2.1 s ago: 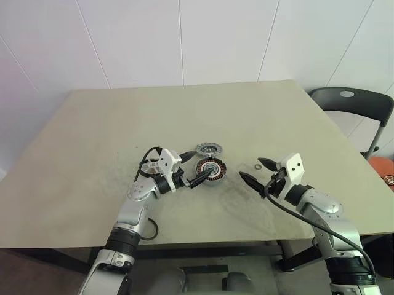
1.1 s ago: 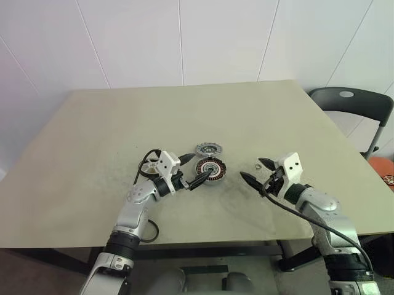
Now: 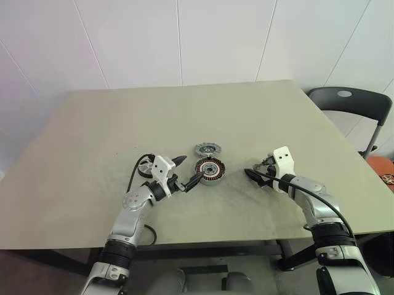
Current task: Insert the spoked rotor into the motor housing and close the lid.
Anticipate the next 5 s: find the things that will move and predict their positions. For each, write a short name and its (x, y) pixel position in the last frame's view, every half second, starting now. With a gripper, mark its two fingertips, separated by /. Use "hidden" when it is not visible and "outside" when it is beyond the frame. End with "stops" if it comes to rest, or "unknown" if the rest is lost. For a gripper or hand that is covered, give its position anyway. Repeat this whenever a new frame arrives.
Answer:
left gripper: (187, 156)/(204, 172) (188, 155)/(205, 171) (189, 154)/(207, 170) (180, 154)/(199, 169) (170, 154)/(189, 167) stops
right gripper: (244, 169)/(262, 162) (244, 170)/(262, 162) (247, 168)/(254, 165) (230, 166)/(235, 164) (209, 166)/(213, 163) (206, 169)/(210, 166) stops

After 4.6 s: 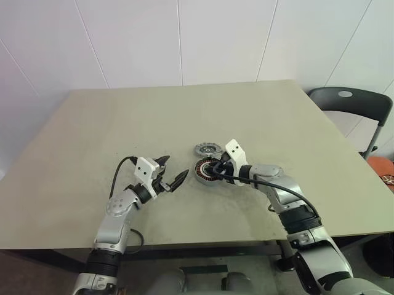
spoked rotor: (151, 168) (151, 168) (151, 168) (151, 168) (151, 168) (150, 168) (150, 168) (150, 168) (159, 163) (182, 149) (209, 162)
left gripper: (170, 155)/(189, 169) (171, 156)/(190, 170) (172, 155)/(190, 169) (172, 155)/(191, 170) (168, 165)/(182, 175) (161, 180)/(167, 183) (153, 176)/(155, 177) (145, 166)/(147, 169) (158, 165)/(158, 169) (180, 152)/(180, 157) (206, 164)/(206, 168)
right gripper: (205, 169)/(210, 165) (205, 169)/(210, 165) (205, 170)/(210, 166) (205, 170)/(210, 167) (208, 164)/(212, 161) (214, 154)/(216, 151) (219, 151)/(221, 149) (224, 162)/(226, 159) (224, 164)/(226, 161) (230, 167)/(231, 165) (230, 170)/(232, 167)

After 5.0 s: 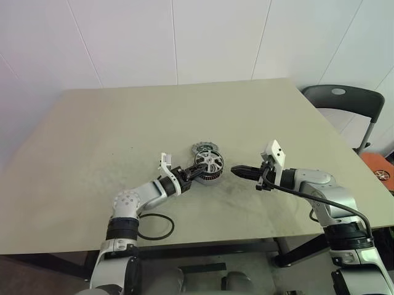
spoked rotor: (209, 162) (208, 163) (206, 163) (205, 166) (201, 170) (205, 173) stops
round grey motor lid: (205, 149) (204, 149) (204, 149) (204, 149) (206, 152) (213, 154) (212, 154) stops
left gripper: (206, 164)/(206, 168) (205, 165)/(205, 170) (204, 164)/(203, 169) (202, 162)/(202, 167) (196, 156)/(198, 161) (182, 153)/(192, 156) (193, 164)/(196, 166) (195, 162)/(198, 163) (180, 174)/(182, 175) stops
right gripper: (230, 170)/(232, 167) (231, 170)/(232, 167) (230, 169)/(232, 167) (230, 169)/(232, 167) (229, 170)/(230, 168) (226, 172)/(228, 169) (225, 173)/(226, 171) (223, 173)/(224, 171) (216, 176)/(218, 170) (212, 192)/(218, 171) (214, 190)/(216, 164)

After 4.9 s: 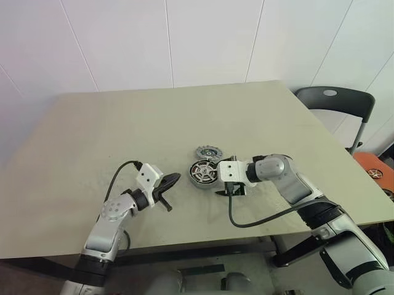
spoked rotor: (204, 172) (203, 169) (203, 168) (205, 172) (209, 180) (204, 168) (204, 167) (209, 163) (206, 175) (207, 176) (207, 178)
motor housing with copper coils: (205, 175) (203, 171) (203, 171) (205, 174) (209, 178) (204, 171) (204, 169) (209, 165) (206, 176) (207, 179) (207, 181)
round grey motor lid: (209, 153) (209, 151) (208, 152) (213, 155) (226, 161) (223, 156) (223, 154) (235, 155) (229, 166) hidden hidden
left gripper: (179, 173)/(181, 175) (181, 168)/(183, 170) (182, 169)/(184, 170) (183, 169)/(185, 170) (184, 169)/(186, 170) (186, 170)/(188, 171) (187, 170)/(189, 171) (188, 169)/(190, 170) (188, 170)/(190, 171) (182, 170)/(185, 171) (177, 171)/(179, 172)
right gripper: (215, 192)/(216, 165) (212, 183)/(214, 163) (211, 181)/(215, 163) (212, 186)/(216, 167) (210, 197)/(214, 171) (207, 181)/(214, 161) (214, 178)/(217, 160) (215, 179)/(219, 159) (209, 189)/(214, 167) (210, 192)/(215, 169) (211, 194)/(216, 171)

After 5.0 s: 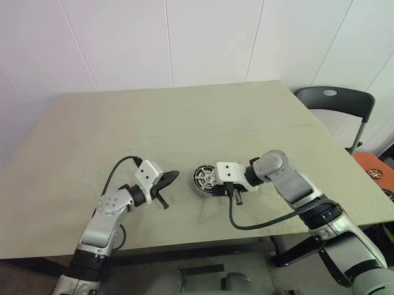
round grey motor lid: hidden hidden (239, 180) (239, 178) (234, 169) (234, 163) (226, 154) (217, 160) (206, 167) stops
left gripper: (177, 171)/(179, 172) (178, 170)/(180, 171) (181, 171)/(183, 173) (182, 171)/(184, 172) (182, 172)/(185, 173) (183, 174)/(186, 175) (184, 174)/(186, 175) (185, 174)/(187, 176) (184, 173)/(187, 175) (182, 171)/(184, 173) (165, 164)/(168, 165)
right gripper: (211, 194)/(216, 171) (207, 200)/(211, 176) (232, 172)/(235, 169) (232, 202)/(236, 206) (232, 174)/(235, 178) (237, 162)/(238, 166) (230, 155)/(232, 155) (223, 168)/(227, 158) (221, 179)/(226, 168) (206, 173)/(215, 164) (197, 173)/(211, 161)

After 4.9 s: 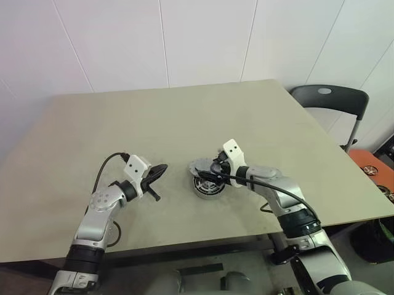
spoked rotor: (209, 183) (207, 183) (206, 183) (211, 182) (215, 185) (217, 189) (221, 187) (225, 188) hidden hidden hidden
motor housing with copper coils: (209, 185) (207, 185) (206, 185) (211, 183) (215, 186) (217, 191) (221, 188) (225, 190) stops
round grey motor lid: (204, 168) (202, 169) (200, 170) (208, 170) (213, 175) (217, 183) (218, 176) (225, 184) (226, 185) (227, 186) (228, 187)
left gripper: (165, 164)/(167, 165) (167, 163)/(169, 164) (168, 162)/(171, 163) (170, 164)/(172, 165) (171, 165)/(173, 166) (172, 166)/(175, 168) (175, 167)/(177, 168) (177, 168)/(180, 170) (182, 169)/(184, 171) (201, 171)/(203, 173) (220, 173)/(222, 176)
right gripper: (198, 173)/(212, 162) (194, 173)/(208, 161) (191, 174)/(204, 160) (200, 172)/(210, 158) (206, 179)/(213, 164) (211, 188)/(216, 171) (212, 181)/(219, 164) (220, 191)/(224, 172) (221, 193)/(224, 173) (222, 194)/(225, 174) (223, 195)/(226, 175)

